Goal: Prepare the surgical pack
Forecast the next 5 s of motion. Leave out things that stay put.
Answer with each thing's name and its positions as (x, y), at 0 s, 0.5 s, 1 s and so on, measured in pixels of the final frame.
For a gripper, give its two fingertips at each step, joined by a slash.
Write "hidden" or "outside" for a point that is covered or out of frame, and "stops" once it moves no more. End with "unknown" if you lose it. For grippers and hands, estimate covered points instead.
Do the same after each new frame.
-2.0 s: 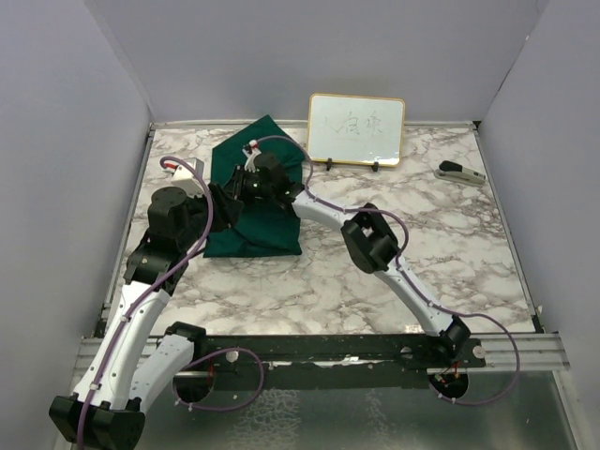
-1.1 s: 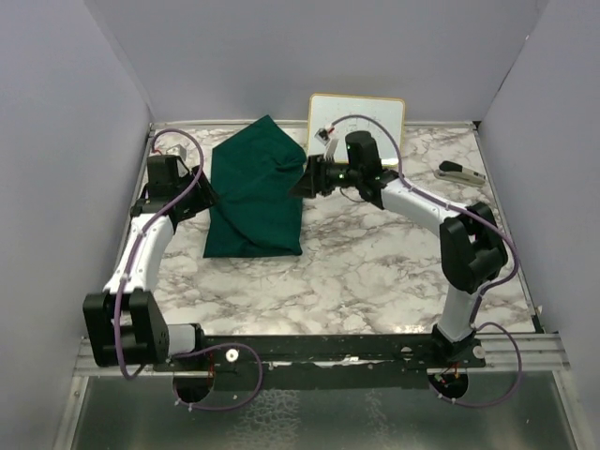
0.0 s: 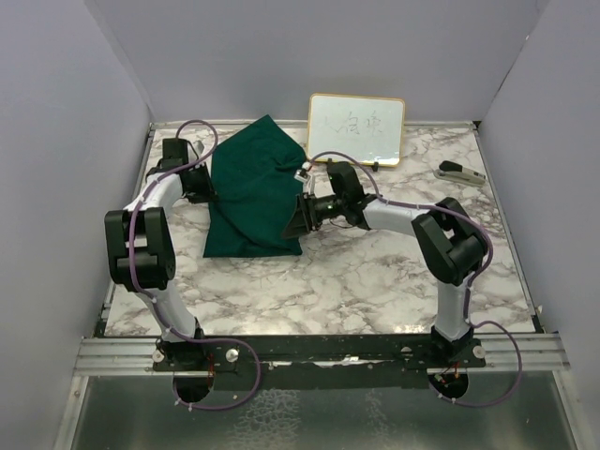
robot's left gripper: (216, 198)/(216, 198) (213, 201)/(213, 201) (212, 201)/(212, 201) (212, 201)/(212, 201) (211, 202)/(211, 202) (213, 201)/(213, 201) (213, 201)/(213, 201) (213, 201)/(213, 201) (213, 201)/(213, 201) (206, 202)/(215, 198) (232, 147)/(248, 147)
robot's right gripper: (281, 237)/(285, 235) (283, 245)/(286, 244) (283, 239)/(287, 238) (290, 263)/(294, 262) (297, 195)/(305, 194) (286, 161)/(296, 162) (288, 173)/(297, 175) (284, 162)/(290, 163) (280, 142)/(290, 141) (282, 137)/(293, 135) (300, 161)/(310, 160)

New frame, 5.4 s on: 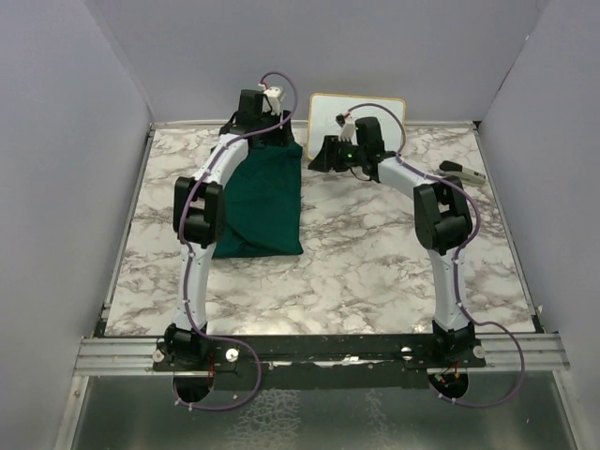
robot's left gripper: (277, 136)/(292, 139) (288, 141)/(301, 146) (292, 147)/(300, 150) (297, 150)/(298, 150) (294, 147)/(294, 147) (286, 146)/(292, 147) (220, 142)/(231, 141) (191, 212)/(216, 201) (206, 219)/(226, 208) (213, 221)/(223, 212) (217, 223)/(222, 219)
robot's right gripper: (309, 168)/(320, 168) (314, 181)/(324, 181) (313, 179)/(322, 179) (300, 183)/(306, 186) (297, 180)/(300, 182) (298, 177)/(302, 180) (297, 180)/(304, 182) (304, 206)/(314, 209) (295, 221)/(304, 225) (287, 225)/(295, 230) (289, 227)/(294, 230)

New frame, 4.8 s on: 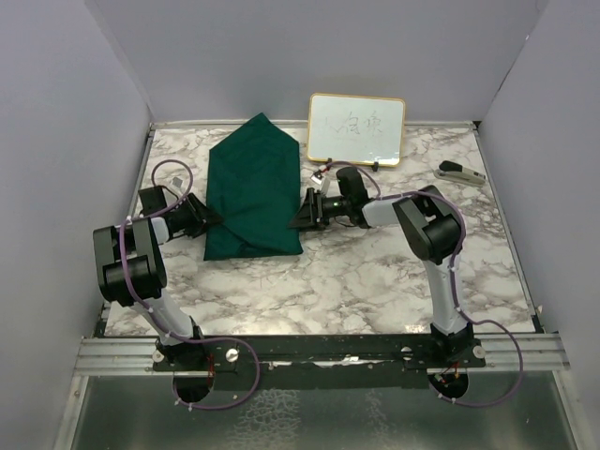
green surgical drape: (254, 193) (262, 202) (277, 217) (285, 227) (288, 232) stops
robot's left gripper: (217, 223)/(223, 217) (218, 228)/(222, 223) (240, 247)/(245, 243) (245, 266)/(258, 254) (247, 220)/(254, 215) (250, 222)/(253, 218) (241, 196)/(244, 192) (220, 163)/(231, 156) (260, 153)/(273, 151) (274, 148)/(282, 147) (282, 143)/(282, 143)
robot's right gripper: (288, 227)/(294, 230) (291, 228)/(295, 231) (315, 254)/(319, 257) (332, 259)/(341, 262) (325, 209)/(332, 209) (315, 215)/(318, 218) (312, 196)/(315, 199) (322, 171)/(328, 173) (328, 182)/(334, 183) (329, 187)/(335, 188) (330, 187)/(336, 188)

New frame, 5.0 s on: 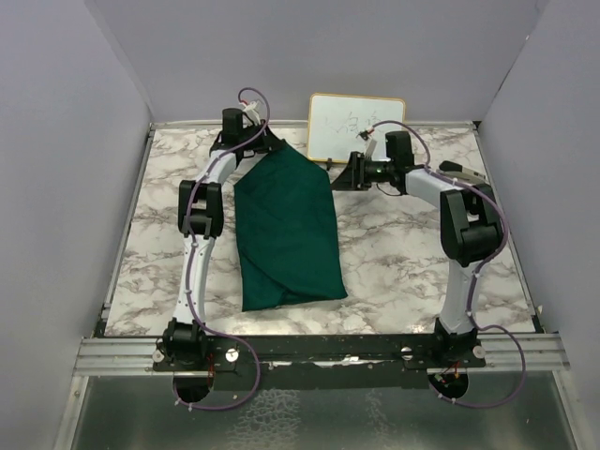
green surgical drape: (288, 232) (287, 233) (288, 240) (290, 253) (292, 264) (292, 266) (290, 267) (290, 267) stops
robot's left gripper: (282, 143)/(282, 143) (274, 126)/(274, 126) (292, 172)/(292, 172) (306, 243)/(306, 243) (302, 269)/(302, 269) (297, 287)/(297, 287) (302, 298)/(302, 298) (301, 308)/(301, 308) (303, 323)/(304, 323) (305, 253)/(318, 259) (270, 234)/(276, 230)
robot's right gripper: (330, 187)/(336, 188) (338, 176)/(343, 175) (349, 179)/(355, 175) (349, 187)/(355, 183) (343, 198)/(348, 195) (309, 228)/(314, 226) (304, 251)/(308, 249) (306, 261)/(311, 260) (308, 266)/(312, 265) (318, 277)/(322, 274) (289, 232)/(292, 233)

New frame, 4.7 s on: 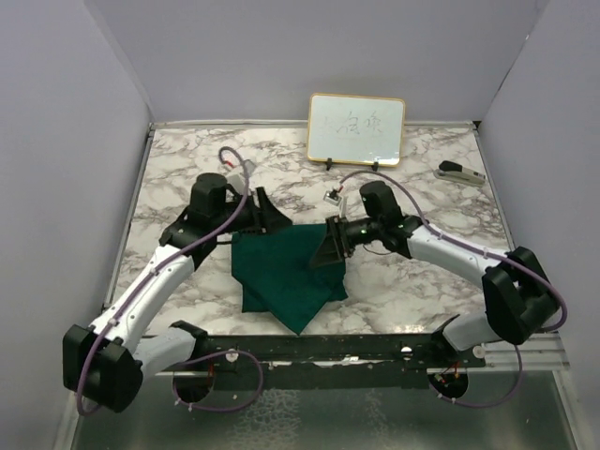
green surgical drape: (290, 271) (291, 272) (292, 273) (292, 273) (292, 273) (292, 273) (289, 260) (280, 245) stops
robot's left gripper: (283, 223)/(293, 222) (269, 252)/(275, 248) (263, 271)/(270, 265) (280, 289)/(285, 285) (272, 304)/(275, 300) (262, 278)/(274, 272) (251, 240)/(268, 237) (257, 248)/(275, 244) (303, 248)/(328, 255) (301, 251)/(322, 264) (298, 249)/(315, 259)
robot's right gripper: (310, 262)/(315, 260) (292, 243)/(295, 244) (320, 285)/(322, 285) (315, 288)/(317, 288) (332, 311)/(335, 311) (326, 325)/(331, 321) (318, 290)/(327, 286) (321, 229)/(330, 228) (354, 235)/(369, 234) (353, 249)/(366, 247) (350, 254)/(361, 253)

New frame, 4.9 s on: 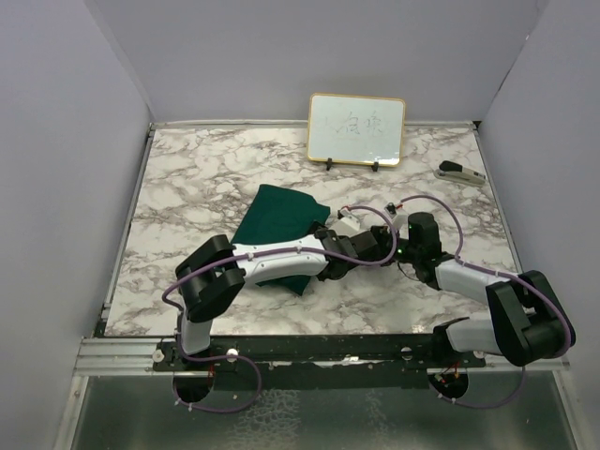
robot's left gripper: (297, 248)/(316, 260) (298, 253)/(317, 264) (302, 255)/(307, 258) (303, 255)/(305, 257) (303, 256)/(305, 257) (304, 257)/(306, 258) (305, 257)/(306, 258) (305, 254)/(307, 255) (306, 257)/(308, 258) (308, 257)/(310, 258) (305, 238)/(322, 244)
robot's right gripper: (350, 254)/(361, 253) (348, 253)/(358, 252) (342, 250)/(349, 251) (326, 241)/(327, 243) (315, 246)/(316, 247) (311, 248)/(312, 249) (302, 246)/(303, 247) (296, 241)/(296, 242) (300, 234)/(301, 235) (322, 227)/(323, 228) (337, 217)/(339, 218)

